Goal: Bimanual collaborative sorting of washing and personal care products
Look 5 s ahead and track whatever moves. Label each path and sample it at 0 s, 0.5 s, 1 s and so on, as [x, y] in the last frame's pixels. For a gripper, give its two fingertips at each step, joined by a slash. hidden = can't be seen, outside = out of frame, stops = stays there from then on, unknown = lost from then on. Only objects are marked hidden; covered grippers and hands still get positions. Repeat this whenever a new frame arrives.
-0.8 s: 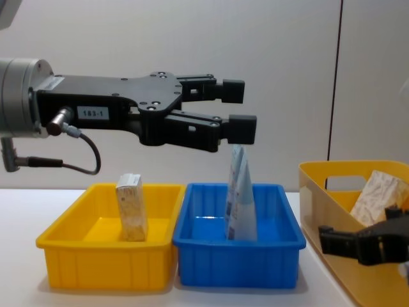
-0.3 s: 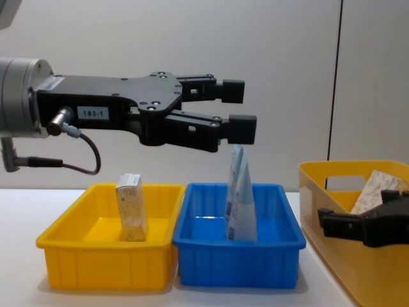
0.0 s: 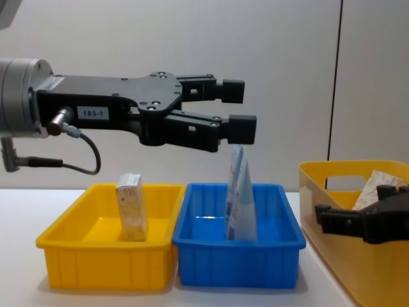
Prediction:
right gripper: [320, 214]/[382, 194] [323, 214]/[386, 196] [309, 214]/[370, 200] [265, 203]/[321, 186] [233, 194]/[286, 177] [211, 192]/[262, 176] [210, 190]/[261, 175] [211, 188]/[262, 174] [208, 188]/[258, 175] [213, 185]/[255, 175] [229, 181]/[240, 178]

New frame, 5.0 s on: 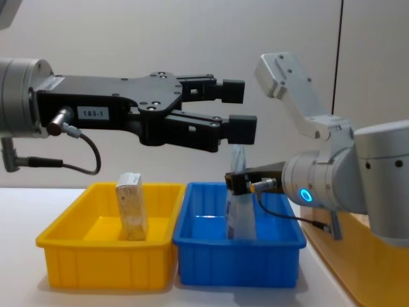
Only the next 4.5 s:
light blue and white tube: [242, 209] [246, 204] [253, 185] [263, 155] [295, 107] [355, 110] [375, 184] [394, 231] [398, 239] [398, 239]
right gripper: [229, 181]/[240, 178] [239, 177]/[248, 174] [251, 156]/[259, 154] [264, 124]/[271, 122] [299, 71]/[305, 70] [359, 77]/[365, 76] [370, 118]/[386, 116] [356, 134]/[396, 129] [348, 114]/[395, 111] [347, 99]/[396, 98]

